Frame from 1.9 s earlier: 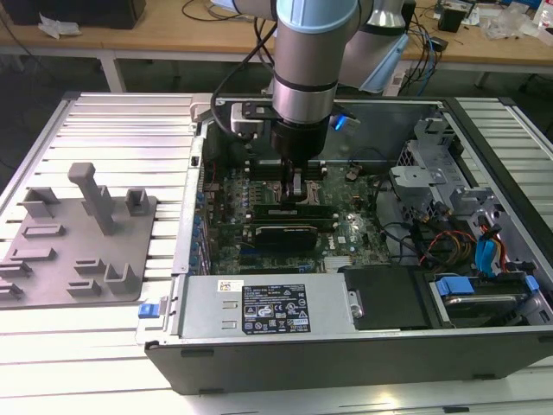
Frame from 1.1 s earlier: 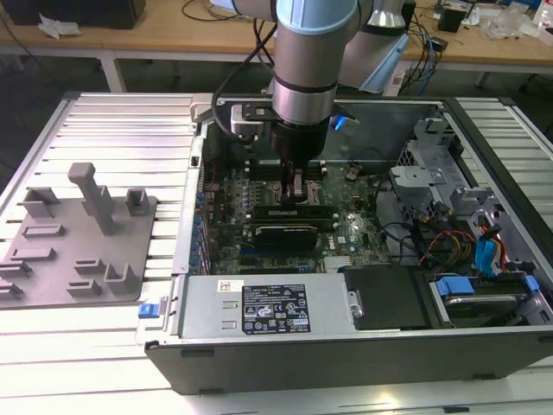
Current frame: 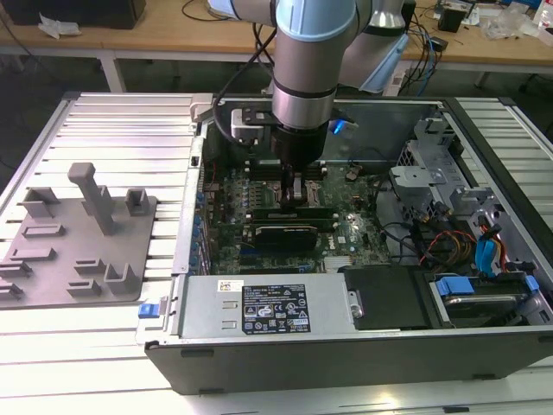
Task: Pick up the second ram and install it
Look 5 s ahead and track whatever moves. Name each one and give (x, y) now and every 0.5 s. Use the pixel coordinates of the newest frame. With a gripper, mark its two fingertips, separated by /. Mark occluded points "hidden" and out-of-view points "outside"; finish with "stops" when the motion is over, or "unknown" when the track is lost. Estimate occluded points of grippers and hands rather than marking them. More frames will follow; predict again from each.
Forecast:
gripper: (283, 221)/(283, 221) (283, 217)/(284, 223) (285, 201)/(286, 207) (286, 194)/(287, 201) (288, 197)/(288, 197) (290, 201)/(290, 201) (293, 198)/(293, 198) (293, 198)/(293, 198) (293, 198)/(293, 198) (293, 198)/(293, 198) (299, 198)/(299, 198)

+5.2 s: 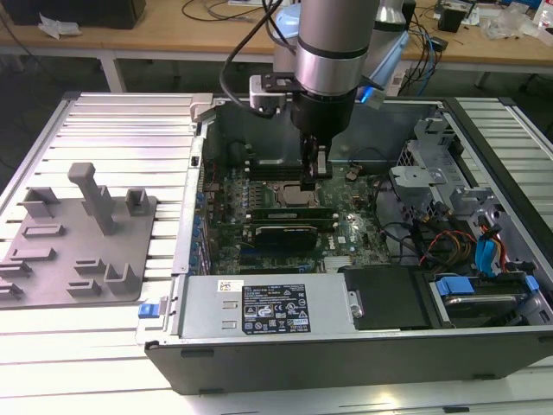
gripper: (304, 197)/(304, 197) (312, 200)/(312, 200) (319, 202)/(319, 202) (319, 204)/(319, 204) (319, 207)/(319, 207) (323, 210)/(323, 210) (326, 213)/(326, 213) stops

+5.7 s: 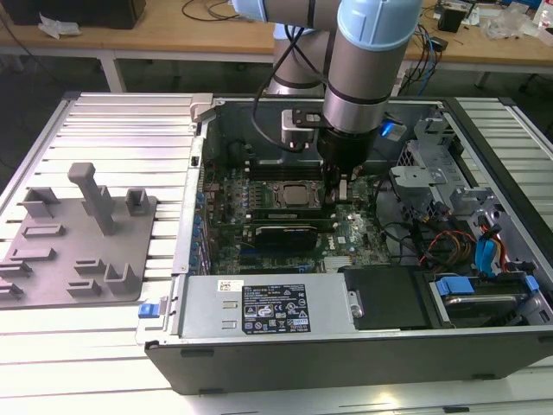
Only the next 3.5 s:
gripper: (324, 218)/(324, 218) (327, 208)/(327, 208) (329, 202)/(329, 202) (323, 203)/(323, 203) (314, 203)/(314, 203) (303, 203)/(303, 203) (289, 203)/(289, 203) (275, 203)/(275, 203)

